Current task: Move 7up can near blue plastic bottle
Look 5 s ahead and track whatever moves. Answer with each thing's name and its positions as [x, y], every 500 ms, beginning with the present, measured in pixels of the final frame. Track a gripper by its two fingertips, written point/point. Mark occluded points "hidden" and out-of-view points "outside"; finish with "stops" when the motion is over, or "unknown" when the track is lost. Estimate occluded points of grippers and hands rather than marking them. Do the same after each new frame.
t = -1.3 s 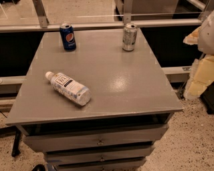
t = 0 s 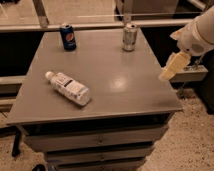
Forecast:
silver 7up can: [130, 37] [130, 37] [130, 37] [130, 37] [130, 37] [129, 37] [126, 38] [125, 37] [122, 43] [120, 57] [118, 64]
robot gripper: [161, 79]/[171, 36] [147, 68]/[163, 35] [134, 60]/[152, 35] [127, 58]/[143, 33] [121, 54]/[137, 29] [119, 48]/[130, 32] [120, 43]/[124, 34] [119, 42]/[123, 34] [116, 47]/[121, 39] [115, 61]/[119, 52] [113, 69]/[117, 59]

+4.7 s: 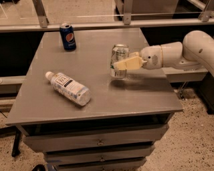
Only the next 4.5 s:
silver 7up can: [119, 61] [117, 66] [113, 71] [110, 73] [108, 77] [104, 81] [101, 84] [101, 83] [102, 85] [102, 85]
robot gripper: [114, 65]/[118, 56] [112, 72]/[116, 61] [108, 79]/[112, 65] [105, 82]/[110, 67] [103, 87]/[107, 71] [100, 91]/[104, 74] [97, 94]/[100, 77] [98, 94]/[101, 76] [104, 103]/[102, 69] [112, 106]/[107, 67]

